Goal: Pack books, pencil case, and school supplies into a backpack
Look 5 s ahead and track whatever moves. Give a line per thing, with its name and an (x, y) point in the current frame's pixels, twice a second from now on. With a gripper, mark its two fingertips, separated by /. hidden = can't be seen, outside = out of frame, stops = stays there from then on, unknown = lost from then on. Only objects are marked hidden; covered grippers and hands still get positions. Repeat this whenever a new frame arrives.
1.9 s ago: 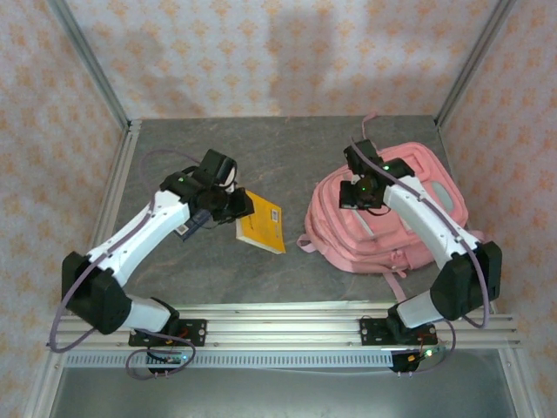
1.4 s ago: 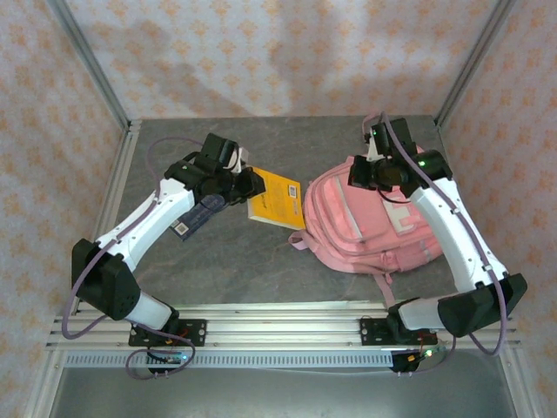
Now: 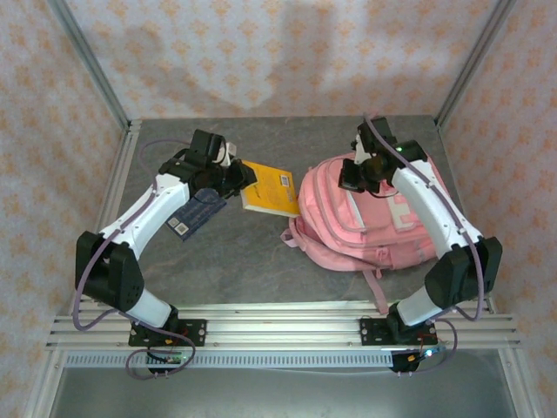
yellow book: (269, 189) (284, 188) (300, 189) (318, 187) (323, 185) (323, 186) (319, 198) (324, 202) (337, 196) (346, 192) hidden
robot's left gripper: (257, 185)/(260, 183) (282, 189)/(284, 187) (291, 189)/(292, 187) (314, 187)/(315, 184) (321, 183)/(322, 180) (321, 184)/(321, 181) (309, 196)/(311, 194) (308, 203)/(310, 201) (326, 194)/(327, 192) (348, 194)/(350, 191) (359, 204)/(374, 194)
robot's right gripper: (335, 187)/(335, 187) (341, 185)/(341, 185) (337, 180)/(343, 182) (325, 174)/(343, 175) (309, 192)/(331, 186) (308, 200)/(322, 193) (332, 174)/(332, 174) (340, 175)/(340, 175) (337, 177)/(337, 177) (332, 173)/(332, 173) (331, 168)/(331, 168)

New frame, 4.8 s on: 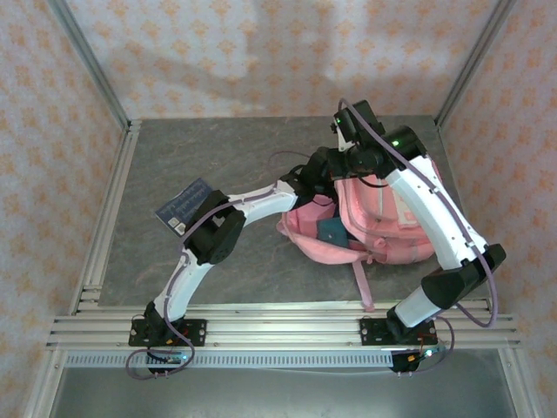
dark blue book: (191, 209) (191, 209) (191, 209) (191, 209) (212, 224) (222, 235) (228, 245) (226, 243) (228, 245) (233, 243) (236, 238)
robot's left gripper: (369, 198)/(377, 191) (332, 199)/(352, 186) (238, 174)/(257, 160) (168, 191)/(188, 176) (184, 214)/(201, 198) (202, 240)/(220, 224) (205, 225)/(223, 209) (206, 243)/(225, 229) (209, 252)/(227, 237) (215, 254)/(221, 248) (220, 251)/(221, 250)
robot's right gripper: (326, 171)/(326, 171) (339, 166)/(339, 166) (324, 186)/(326, 185) (305, 201)/(319, 193) (291, 208)/(304, 202) (263, 219)/(268, 217) (256, 261)/(256, 261) (253, 247)/(253, 247) (246, 231)/(257, 230) (245, 230)/(255, 232) (238, 232)/(248, 235)

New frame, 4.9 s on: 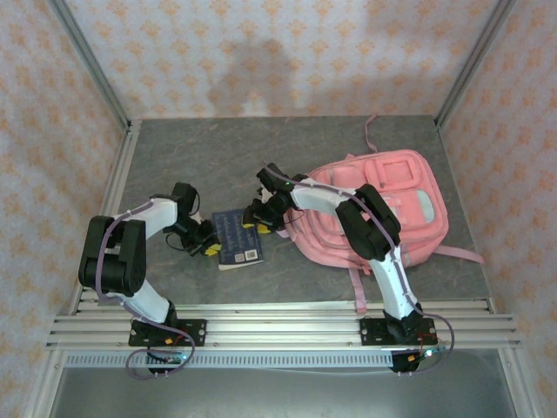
dark blue book: (237, 239) (236, 227) (250, 183) (263, 151) (270, 149) (265, 162) (259, 176) (254, 199) (252, 206) (259, 202) (289, 192)
robot's left gripper: (220, 251)/(221, 250) (216, 252)/(222, 248) (220, 221)/(231, 200) (242, 180)/(247, 157) (256, 157)/(258, 146) (262, 148)/(262, 145) (247, 171)/(248, 170) (244, 195)/(246, 194) (241, 200)/(243, 199) (247, 194)/(249, 193) (279, 186)/(280, 185)
robot's right gripper: (240, 231)/(251, 233) (238, 237)/(240, 238) (249, 190)/(251, 191) (261, 153)/(262, 155) (268, 153)/(269, 155) (270, 151)/(271, 154) (307, 153)/(324, 159) (314, 199)/(327, 197) (320, 205)/(320, 205) (332, 190)/(332, 190) (343, 186)/(343, 186)

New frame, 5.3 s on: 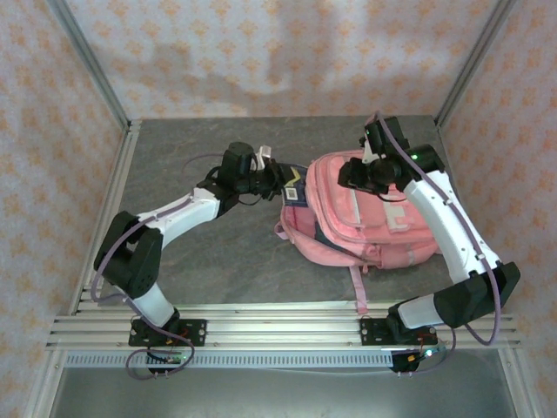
dark blue book: (307, 185) (327, 179) (332, 179) (320, 191) (320, 197) (339, 189) hidden hidden hidden hidden hidden
pink backpack: (364, 209) (365, 208) (366, 207) (366, 206) (366, 206) (366, 206) (365, 204) (364, 202) (357, 202) (337, 202) (333, 202)
robot's left gripper: (301, 182)/(302, 180) (322, 175)/(323, 173) (328, 174)/(329, 173) (314, 186)/(315, 185) (310, 192)/(311, 191) (332, 184)/(333, 183) (376, 204)/(387, 195) (319, 194)/(336, 183) (255, 188)/(273, 181) (261, 211)/(280, 209) (298, 250)/(318, 256)
robot's right gripper: (335, 184)/(348, 184) (319, 174)/(341, 175) (320, 181)/(329, 181) (339, 172)/(340, 172) (348, 170)/(348, 170) (348, 170)/(348, 170) (342, 162)/(342, 162) (340, 161)/(340, 161) (304, 169)/(304, 169) (265, 156)/(275, 160) (315, 143)/(329, 148)

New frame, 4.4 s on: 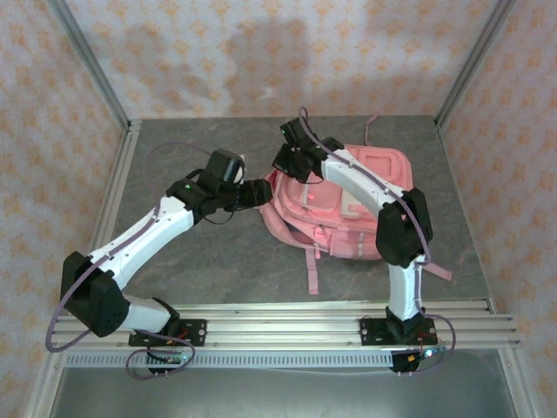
robot's left gripper: (254, 202)/(273, 197) (290, 243)/(309, 248) (308, 259)/(323, 266) (306, 259)/(317, 264) (307, 259)/(308, 260) (299, 253)/(301, 253) (276, 244)/(286, 246) (278, 243)/(293, 249) (282, 249)/(296, 256) (287, 248)/(290, 249) (289, 248)/(297, 251)
robot's right gripper: (275, 170)/(275, 170) (286, 140)/(302, 144) (361, 171)/(373, 176) (366, 181)/(376, 185) (363, 184)/(372, 187) (348, 201)/(361, 205) (348, 212)/(362, 219) (349, 213)/(362, 217) (350, 215)/(362, 219) (352, 219)/(363, 224) (352, 221)/(362, 225)

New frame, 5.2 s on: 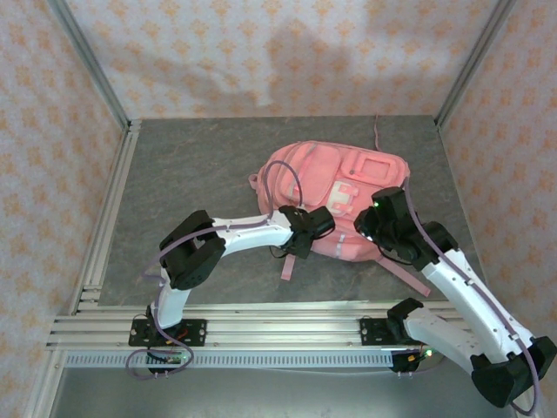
pink backpack: (333, 199) (332, 197) (332, 196) (332, 189) (319, 173) (318, 170) (319, 170) (321, 173) (328, 180) (333, 180) (337, 182)
robot's left gripper: (293, 249)/(293, 249) (293, 244)/(293, 244) (293, 246)/(293, 246) (289, 241)/(289, 241) (298, 240)/(298, 240) (312, 244)/(312, 244) (315, 246)/(315, 246) (310, 246)/(310, 246) (278, 241)/(278, 241) (303, 246)/(303, 246) (333, 251)/(333, 251)
robot's right gripper: (352, 225)/(358, 227) (336, 249)/(353, 254) (357, 249)/(363, 252) (378, 230)/(378, 230) (368, 190)/(380, 196) (338, 225)/(350, 238) (325, 214)/(332, 226) (332, 222)/(332, 222) (354, 222)/(354, 222) (361, 191)/(374, 200) (359, 228)/(369, 242)

